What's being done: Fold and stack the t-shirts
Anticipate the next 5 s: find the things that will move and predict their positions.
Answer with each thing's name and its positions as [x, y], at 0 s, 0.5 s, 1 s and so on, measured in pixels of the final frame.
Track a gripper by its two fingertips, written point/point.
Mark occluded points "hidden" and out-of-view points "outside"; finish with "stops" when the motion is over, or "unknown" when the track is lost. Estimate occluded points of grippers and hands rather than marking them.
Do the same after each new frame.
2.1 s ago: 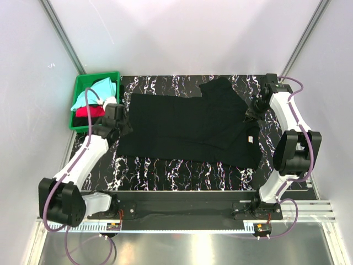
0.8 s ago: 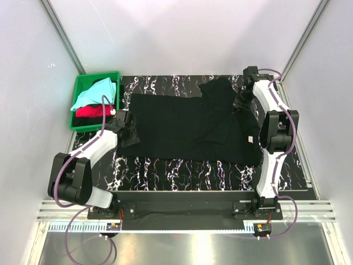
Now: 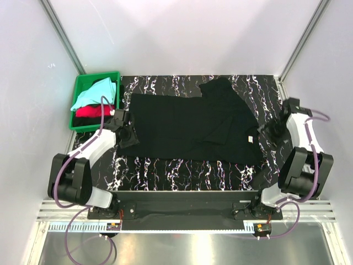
robot's left gripper: [131, 145]/[137, 143] [130, 149]/[135, 147] [128, 148]/[134, 146] [127, 149]/[134, 146] [129, 145]/[136, 143] [130, 145]/[137, 143] [130, 146]/[137, 144] [129, 145]/[136, 143] [128, 144]/[135, 142] [131, 150]/[136, 148] [131, 154]/[136, 151]
robot's right gripper: [256, 139]/[266, 150] [258, 151]/[264, 158] [262, 159]/[265, 162] [270, 158]/[278, 165] [235, 131]/[244, 139] [227, 143]/[230, 147] [227, 146]/[229, 147] [224, 129]/[224, 129] [225, 111]/[233, 119] [246, 150]/[249, 153] [256, 156]/[260, 161]

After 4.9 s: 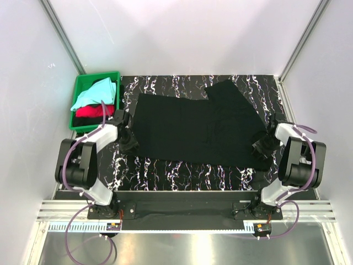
black t-shirt: [199, 129] [198, 132] [196, 135] [196, 137] [196, 137] [196, 137] [196, 137] [196, 137] [196, 137] [196, 136] [194, 134]
robot's left gripper: [131, 152]/[136, 149] [126, 169]/[133, 165] [128, 119]/[138, 116] [134, 114]/[143, 112] [128, 109]/[139, 105] [125, 107]/[135, 103] [126, 111]/[135, 107] [127, 109]/[134, 107] [132, 106]/[132, 106] [132, 105]/[132, 105] [124, 98]/[124, 98]
robot's right gripper: [254, 155]/[258, 160] [262, 151]/[270, 160] [243, 92]/[255, 101] [233, 81]/[240, 85] [229, 88]/[236, 91] [224, 95]/[229, 97] [227, 97]/[228, 97] [227, 97]/[228, 97] [227, 97]/[227, 97] [233, 92]/[233, 92] [235, 86]/[235, 86]

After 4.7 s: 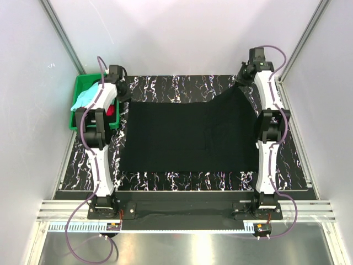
black t-shirt: [196, 135] [194, 135] [194, 142] [194, 146] stops
robot's left gripper: [129, 100]/[129, 100] [123, 106]/[123, 106] [120, 119]/[120, 119] [121, 132]/[121, 132] [121, 136]/[121, 136] [120, 140]/[120, 140] [116, 142]/[122, 141] [122, 133]/[130, 131] [126, 142]/[133, 141] stops
robot's right gripper: [235, 84]/[235, 84] [237, 98]/[237, 98] [243, 111]/[243, 111] [242, 125]/[242, 125] [244, 131]/[244, 131] [244, 133]/[244, 133] [246, 136]/[248, 137] [229, 114]/[235, 118] [209, 123]/[215, 126] [204, 130]/[205, 130] [209, 147]/[211, 148]

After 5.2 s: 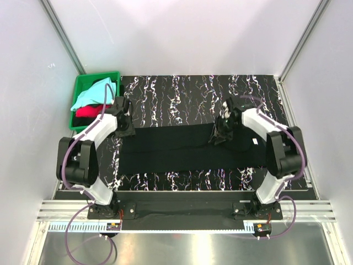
robot's left gripper: [125, 137]/[132, 136] [152, 132]/[159, 131] [147, 134]/[154, 132] [140, 135]/[146, 133] [138, 135]/[146, 132] [151, 133]/[160, 131] [150, 139]/[159, 137] [144, 141]/[152, 139] [143, 141]/[151, 139] [142, 141]/[150, 139] [147, 139]/[155, 137]
robot's right gripper: [210, 141]/[215, 143] [249, 120]/[257, 125] [252, 120]/[256, 122] [256, 124]/[256, 124] [255, 119]/[262, 124] [212, 120]/[213, 121] [197, 131]/[202, 132] [199, 136]/[205, 136] [200, 142]/[207, 142] [198, 139]/[208, 141] [219, 125]/[230, 133]

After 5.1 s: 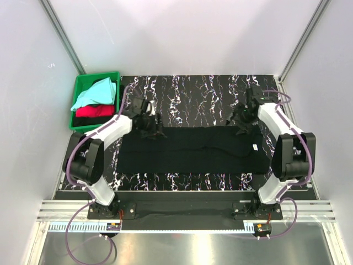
robot's left gripper: [156, 138]/[166, 136] [201, 123]/[206, 123] [212, 128]/[218, 129] [215, 127]/[222, 128] [217, 130]/[221, 130] [219, 131]/[224, 132] [222, 132]/[223, 132] [222, 132]/[223, 132] [221, 130]/[221, 130] [212, 142]/[212, 142] [208, 150]/[208, 150]
robot's right gripper: [226, 126]/[236, 134] [245, 139]/[255, 146] [246, 139]/[253, 144] [247, 141]/[252, 145] [249, 141]/[253, 145] [248, 143]/[252, 147] [249, 143]/[253, 147] [249, 144]/[250, 145] [249, 144]/[249, 145] [246, 147]/[247, 148] [243, 155]/[244, 155]

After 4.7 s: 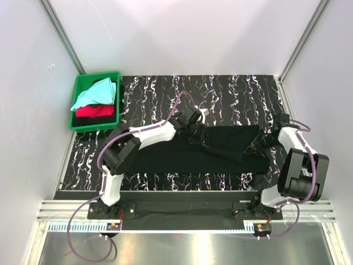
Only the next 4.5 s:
robot's left gripper: [208, 145]/[209, 145] [209, 154]/[209, 154] [209, 154]/[209, 154] [207, 149]/[207, 149] [209, 147]/[209, 147] [210, 148]/[211, 148] [208, 148]/[213, 149] [204, 154]/[210, 155] stops
robot's right gripper: [244, 152]/[245, 153] [243, 154]/[243, 155] [238, 153]/[244, 160] [234, 151]/[239, 155] [238, 149]/[238, 149] [242, 150]/[242, 150] [239, 151]/[243, 154] stops

